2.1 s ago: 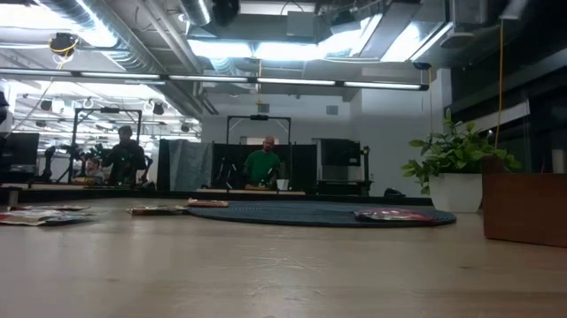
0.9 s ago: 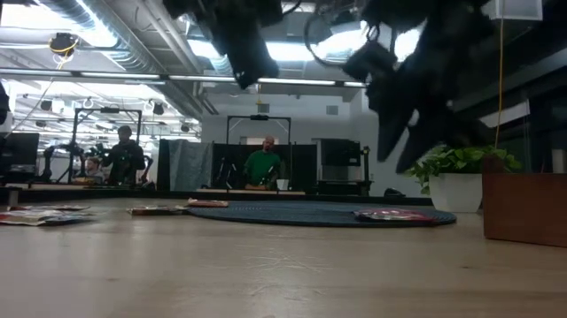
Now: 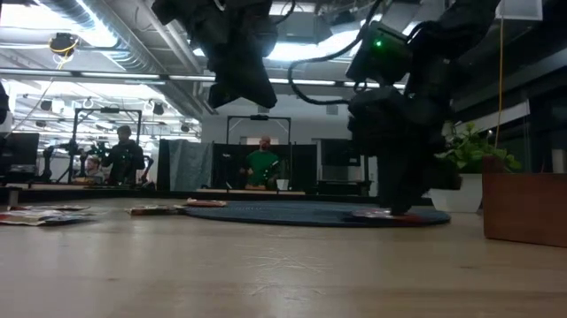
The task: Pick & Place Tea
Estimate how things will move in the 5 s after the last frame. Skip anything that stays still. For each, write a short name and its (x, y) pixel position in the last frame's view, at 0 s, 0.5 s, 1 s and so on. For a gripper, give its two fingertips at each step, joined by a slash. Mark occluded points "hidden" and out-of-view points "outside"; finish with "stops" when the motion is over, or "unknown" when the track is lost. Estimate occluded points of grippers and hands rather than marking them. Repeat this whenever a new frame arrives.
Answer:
red foil tea packet: (386, 216) (304, 213) (304, 213) (304, 213) (308, 212) (316, 209) (319, 209) (321, 208) (299, 181) (263, 137) (228, 94)
pink tea packet: (398, 213) (340, 210) stops
round blue placemat: (316, 213) (283, 209) stops
orange tea packet: (206, 203) (194, 201) stops
yellow and red tea packet: (155, 210) (136, 208) stops
robot's left gripper: (272, 105)/(273, 103) (269, 97)/(271, 95) (290, 149)/(291, 147) (276, 201)/(277, 200) (277, 218)/(277, 218) (274, 223)/(274, 223) (282, 220)/(282, 220) (284, 219)/(284, 219) (277, 201)/(277, 200) (254, 101)/(254, 101) (208, 57)/(208, 57)
robot's right gripper: (382, 210)/(393, 220) (308, 193)/(317, 206) (341, 163)/(348, 174) (340, 167)/(347, 177) (335, 169)/(342, 178) (339, 186)/(349, 198) (336, 190)/(345, 203) (329, 194)/(338, 207) (331, 198)/(332, 198) (304, 167)/(304, 168) (249, 85)/(249, 85)

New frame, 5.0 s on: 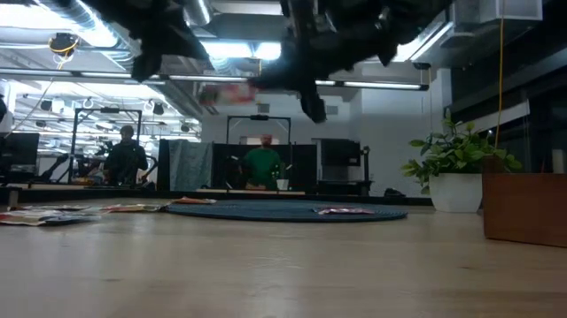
red foil tea packet: (228, 94) (214, 47) (214, 48) (209, 40) (205, 32) (214, 25) (228, 20) (244, 23) (249, 19) hidden hidden
robot's left gripper: (208, 57)/(208, 57) (202, 36)/(203, 28) (195, 58)/(198, 36) (202, 35)/(202, 27) (192, 34)/(192, 33) (197, 23)/(197, 23) (215, 17)/(215, 17) (223, 24)/(223, 24) (222, 31)/(221, 25) (215, 12)/outside (228, 32)/(226, 21)
robot's right gripper: (249, 85)/(249, 85) (237, 45)/(237, 45) (236, 44)/(236, 44) (235, 37)/(235, 37) (234, 22)/(236, 37) (234, 11)/(236, 34) (235, 6)/(236, 29) (236, 13)/(236, 19) (236, 4)/(236, 5) outside outside

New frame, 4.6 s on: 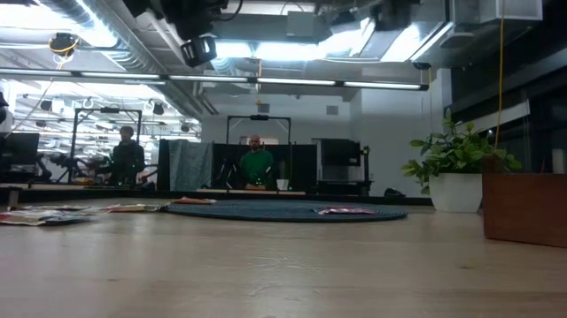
robot's left gripper: (217, 17)/(214, 3) (240, 28)/(238, 16) outside outside outside outside outside outside outside outside outside

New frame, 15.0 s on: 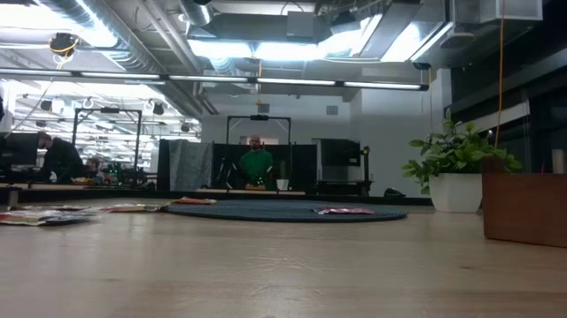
red foil tea packet: hidden hidden hidden hidden hidden hidden (362, 236) (350, 234) (347, 233) stops
robot's left gripper: outside outside outside outside outside outside outside outside (228, 13)/(228, 13) (274, 145)/(274, 145) (304, 190)/(304, 190)
robot's right gripper: outside outside outside outside outside outside (427, 236)/(428, 236) (273, 167)/(274, 168) (367, 9)/(374, 19) (452, 45)/(464, 50) (418, 114)/(464, 133)

